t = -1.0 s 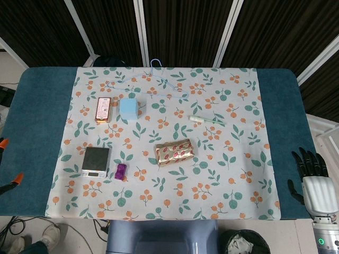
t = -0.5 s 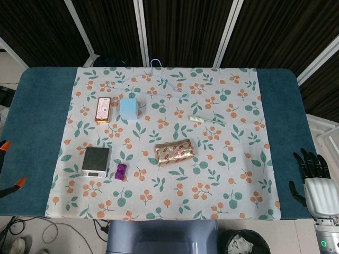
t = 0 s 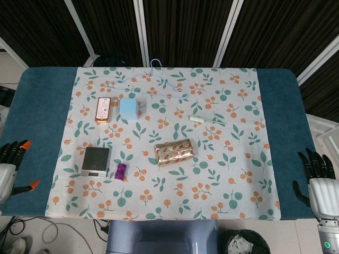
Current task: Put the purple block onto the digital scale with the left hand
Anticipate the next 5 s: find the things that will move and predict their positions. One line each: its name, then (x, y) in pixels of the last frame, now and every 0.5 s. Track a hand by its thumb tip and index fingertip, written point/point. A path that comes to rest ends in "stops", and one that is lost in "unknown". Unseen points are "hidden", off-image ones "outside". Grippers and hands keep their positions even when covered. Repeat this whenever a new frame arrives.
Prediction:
purple block: (121, 171) (121, 171) (121, 171) (121, 171) (121, 171) (121, 171) (116, 167) (103, 159) (90, 157) stops
left robot hand: (39, 181)/(31, 141) (70, 177)/(84, 140) (94, 181)/(109, 148) (108, 184)/(123, 155) (113, 184)/(126, 159) (115, 183)/(126, 162) (111, 177)/(121, 157) (99, 171)/(108, 148) (86, 169)/(93, 147) (85, 171)/(94, 144) (84, 166)/(92, 131)
right robot hand: (295, 181)/(299, 152) (293, 181)/(297, 152) (296, 180)/(301, 152) (298, 180)/(304, 151) (300, 179)/(306, 151) (301, 179)/(307, 150) (301, 179)/(307, 150) stops

